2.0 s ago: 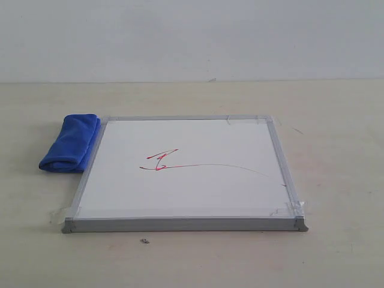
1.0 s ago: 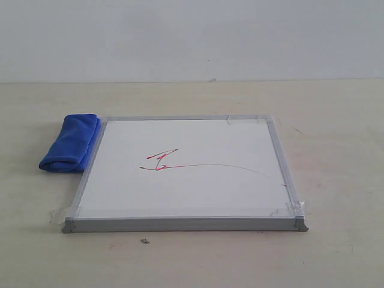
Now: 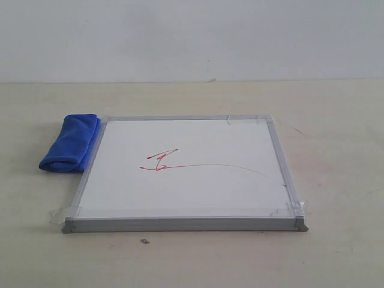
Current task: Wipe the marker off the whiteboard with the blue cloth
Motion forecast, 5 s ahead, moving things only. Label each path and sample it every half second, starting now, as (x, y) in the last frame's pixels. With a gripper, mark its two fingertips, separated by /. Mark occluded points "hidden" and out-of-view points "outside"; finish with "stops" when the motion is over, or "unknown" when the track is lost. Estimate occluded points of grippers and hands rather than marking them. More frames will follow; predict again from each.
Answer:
robot's left gripper: outside outside outside outside outside outside (29, 81)/(32, 81) (63, 120)/(65, 120) (54, 133)/(84, 129) (65, 143)/(94, 136) (77, 144)/(82, 143)

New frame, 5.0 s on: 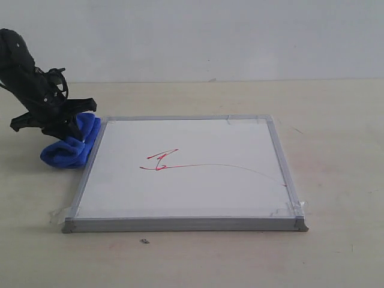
blue cloth: (73, 143) (93, 115) (118, 125) (158, 153) (163, 163) (140, 164) (117, 165) (121, 158) (131, 149) (147, 145) (173, 148)
robot's left gripper: (77, 144)/(82, 143) (86, 114)/(89, 114) (128, 121)/(131, 120) (151, 153)/(154, 153) (148, 162)/(151, 162) (145, 153)/(147, 154) (129, 166)/(132, 167) (138, 168)/(141, 169) (150, 142)/(153, 143) (211, 164)/(213, 165) (199, 159)/(202, 159)

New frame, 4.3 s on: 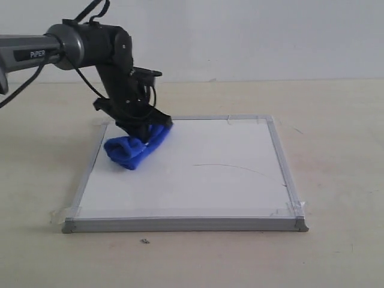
blue cloth: (137, 144) (163, 147) (188, 150) (213, 152) (290, 182) (238, 160) (286, 131) (323, 117) (318, 153) (308, 150) (306, 141)
robot's left gripper: (147, 143)/(149, 144) (233, 176)/(236, 177) (256, 172)/(259, 172) (221, 146)/(224, 147) (302, 186)/(306, 187) (239, 157)/(242, 158) (276, 160)/(279, 160) (322, 92)/(325, 90) (334, 142)/(337, 140) (309, 138)/(312, 136) (306, 129)/(309, 127)

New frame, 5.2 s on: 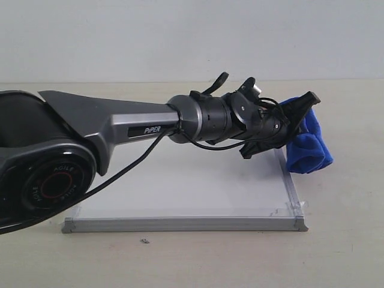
blue cloth: (306, 138) (300, 148) stops
robot's left gripper: (306, 130)/(308, 128) (297, 140)/(301, 136) (286, 147)/(313, 116) (302, 61)/(317, 45) (319, 42)/(321, 42) outside outside outside outside outside outside

